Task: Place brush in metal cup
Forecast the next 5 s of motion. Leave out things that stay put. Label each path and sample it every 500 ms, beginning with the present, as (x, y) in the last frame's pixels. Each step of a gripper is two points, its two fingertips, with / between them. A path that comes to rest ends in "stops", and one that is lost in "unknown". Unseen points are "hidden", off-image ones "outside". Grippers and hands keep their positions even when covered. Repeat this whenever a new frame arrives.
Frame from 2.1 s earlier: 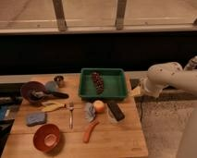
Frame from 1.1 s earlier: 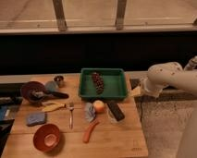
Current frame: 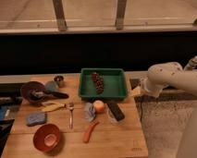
robot's right gripper: (132, 96)/(152, 95) (130, 96)/(151, 93) (114, 91)/(133, 84) (99, 89)/(117, 80) (100, 89)/(118, 81) (104, 93)/(121, 83) (90, 91)/(104, 79) (79, 90)/(93, 77) (81, 92)/(94, 79) (69, 92)/(81, 77) (55, 90)/(65, 74)

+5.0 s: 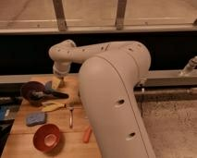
black-handled dish brush: (49, 95) (49, 95) (49, 95) (49, 95) (49, 95) (50, 95) (50, 95) (50, 94) (49, 93) (49, 92) (46, 89)
robot's right gripper: (55, 90)/(65, 74) (55, 91)/(64, 75) (52, 97)/(61, 82) (51, 99)/(60, 85) (51, 99)/(61, 86) (52, 100)/(62, 88) (53, 102)/(63, 89) (53, 101)/(61, 91) (56, 98)/(58, 95) (56, 96)/(57, 95) (52, 93)/(53, 92)

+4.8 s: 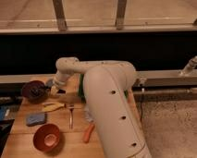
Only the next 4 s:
black-handled dish brush: (47, 90) (44, 88) (44, 81) (53, 74) (62, 67) (66, 70) (67, 73) (66, 75) (63, 76)
small blue cup: (52, 85) (52, 85) (53, 86) (53, 86) (53, 86) (53, 86) (52, 86) (51, 87) (51, 89)
metal cup: hidden hidden (60, 80) (60, 80) (60, 80) (60, 80) (60, 80) (58, 80) (55, 82)
robot's right gripper: (54, 94)/(55, 93) (50, 91)/(51, 90) (49, 85)/(50, 85) (58, 76)/(58, 75) (68, 70)/(69, 69) (71, 74)/(72, 73) (72, 77)/(73, 76) (70, 81)/(73, 78) (64, 84)/(73, 76)

